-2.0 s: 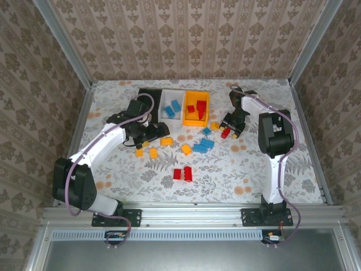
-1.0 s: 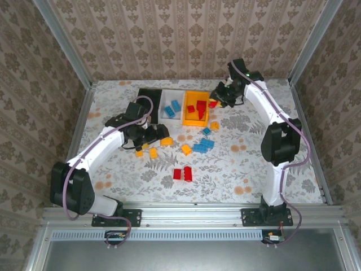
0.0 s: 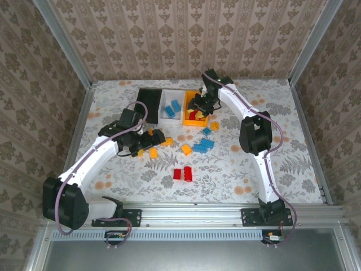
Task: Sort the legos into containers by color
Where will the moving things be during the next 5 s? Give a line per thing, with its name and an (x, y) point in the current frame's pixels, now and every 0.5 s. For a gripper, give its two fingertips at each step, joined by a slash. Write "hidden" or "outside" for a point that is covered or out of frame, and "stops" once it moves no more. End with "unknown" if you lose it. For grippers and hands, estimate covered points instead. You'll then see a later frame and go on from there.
long red lego brick: (188, 174) (188, 174) (188, 174) (188, 174) (193, 170) (202, 167) (200, 146) (197, 126) (193, 113) stops
robot's left gripper: (145, 150)/(163, 141) (148, 151)/(165, 142) (149, 147)/(166, 139) (149, 147)/(166, 138) (148, 147)/(165, 138) (148, 147)/(165, 138) (149, 145)/(165, 136) (148, 146)/(164, 137) (145, 147)/(162, 140) (144, 147)/(161, 139) (138, 145)/(155, 135)
robot's right gripper: (189, 112)/(196, 116) (189, 117)/(198, 120) (185, 174)/(196, 172) (186, 178)/(196, 174) (188, 172)/(198, 168) (199, 168)/(207, 167) (203, 154)/(209, 154) (196, 109)/(201, 112) (192, 110)/(201, 115) (192, 117)/(202, 121) (178, 159)/(189, 159)

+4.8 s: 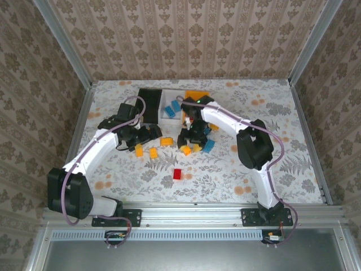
short red lego brick: (177, 174) (177, 174) (177, 174) (178, 174) (182, 175) (183, 177) (190, 172) (197, 166) (204, 158) (203, 117) (201, 116)
long blue lego brick: (204, 147) (204, 147) (204, 147) (204, 147) (204, 147) (205, 148) hidden hidden hidden (212, 144) (212, 144)
long blue lego brick: (208, 142) (208, 142) (208, 142) (208, 142) (208, 142) hidden hidden hidden (215, 140) stops
yellow lego brick: (186, 150) hidden hidden hidden hidden (193, 148) hidden hidden hidden (201, 143) (201, 143)
robot's left gripper: (142, 145)/(159, 136) (132, 144)/(148, 133) (131, 146)/(147, 135) (131, 147)/(146, 136) (131, 148)/(146, 136) (131, 147)/(146, 135) (132, 149)/(147, 137) stops
robot's right gripper: (182, 149)/(194, 151) (175, 166)/(187, 165) (172, 170)/(186, 167) (176, 172)/(185, 169) (183, 171)/(194, 169) (177, 179)/(191, 176) (177, 182)/(190, 178) (185, 180)/(195, 177) (199, 161)/(209, 160) (197, 116)/(206, 120) (196, 103)/(206, 111)

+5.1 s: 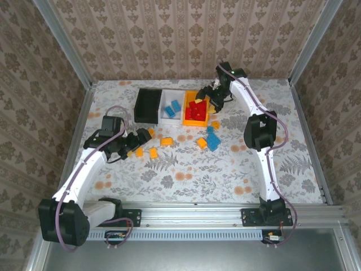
long blue lego brick: (212, 144) (212, 144) (212, 144) (213, 144) (215, 145) (213, 145) (188, 117) (177, 114) (175, 112) stops
robot's left gripper: (134, 150)/(149, 138) (143, 146)/(158, 136) (145, 144)/(159, 134) (142, 145)/(157, 135) (141, 147)/(156, 136) (143, 146)/(157, 135) (143, 146)/(157, 135) (135, 149)/(149, 137) (136, 150)/(150, 138) (147, 146)/(161, 136) (152, 143)/(166, 133)
robot's right gripper: (197, 103)/(207, 111) (209, 138)/(222, 139) (207, 148)/(220, 148) (207, 148)/(219, 147) (211, 148)/(218, 147) (209, 152)/(215, 151) (179, 118)/(184, 121) (167, 114)/(174, 119) (167, 113)/(175, 119) (196, 113)/(209, 113) (212, 134)/(225, 131)

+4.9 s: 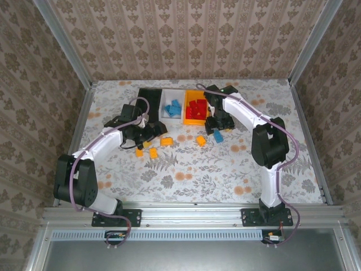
long blue lego brick: (217, 135) (218, 136) (219, 136) (220, 133) (218, 117) (201, 99) (177, 104) (174, 102) stops
robot's left gripper: (152, 143)/(166, 133) (150, 143)/(165, 133) (149, 144)/(164, 134) (148, 145)/(163, 135) (152, 145)/(166, 135) (149, 143)/(163, 133) (141, 148)/(154, 137) (135, 152)/(148, 139) (136, 153)/(149, 140) (131, 153)/(148, 145) (129, 158)/(145, 153)
robot's right gripper: (212, 134)/(225, 131) (214, 136)/(227, 134) (214, 139)/(225, 137) (217, 139)/(223, 138) (221, 126)/(227, 127) (197, 96)/(202, 100) (175, 101)/(179, 105) (172, 97)/(178, 104) (172, 97)/(178, 104) (182, 108)/(190, 114) (192, 121)/(201, 127)

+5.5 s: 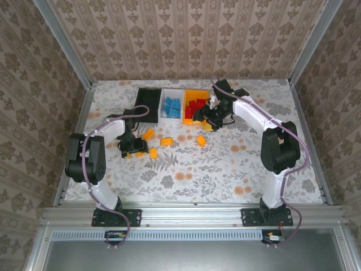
small yellow lego brick: (139, 152) (135, 153) (133, 145) (134, 114) (144, 108) (151, 112) stops
rounded yellow lego piece: hidden hidden hidden hidden (216, 123) (216, 123) (216, 123) (216, 123) (217, 124) (217, 123) (205, 107)
robot's left gripper: (131, 157)/(144, 154) (135, 157)/(141, 156) (134, 148)/(140, 147) (135, 109)/(141, 108) (141, 109)/(150, 106) (139, 110)/(153, 105) (133, 124)/(147, 117) (130, 133)/(145, 126) (128, 137)/(143, 130) (127, 139)/(142, 131) (126, 139)/(140, 130)
robot's right gripper: (194, 123)/(203, 129) (196, 125)/(205, 130) (196, 125)/(205, 131) (202, 134)/(212, 139) (213, 141)/(224, 146) (223, 133)/(236, 136) (217, 126)/(226, 132) (213, 123)/(221, 131) (213, 122)/(220, 128) (214, 121)/(219, 126) (209, 105)/(214, 110)

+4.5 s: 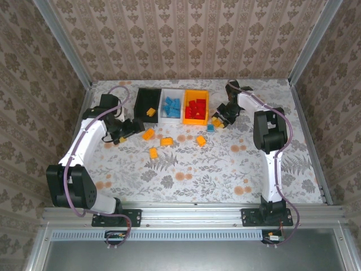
rounded yellow lego piece: (217, 123) (205, 107) (168, 98) (156, 100) (148, 103) (145, 104) stops
robot's left gripper: (127, 139)/(142, 131) (126, 139)/(140, 130) (126, 143)/(139, 133) (125, 147)/(138, 136) (125, 149)/(138, 138) (125, 149)/(137, 138) (130, 141)/(143, 130) (142, 137)/(158, 128) (141, 139)/(157, 130) (138, 141)/(154, 132) (130, 144)/(146, 133)
robot's right gripper: (214, 121)/(219, 126) (210, 105)/(214, 110) (164, 93)/(168, 98) (154, 98)/(158, 103) (152, 94)/(157, 101) (153, 95)/(159, 102) (172, 95)/(181, 100) (206, 120)/(217, 123) (214, 127)/(226, 130) (212, 129)/(224, 132) (206, 127)/(216, 129)

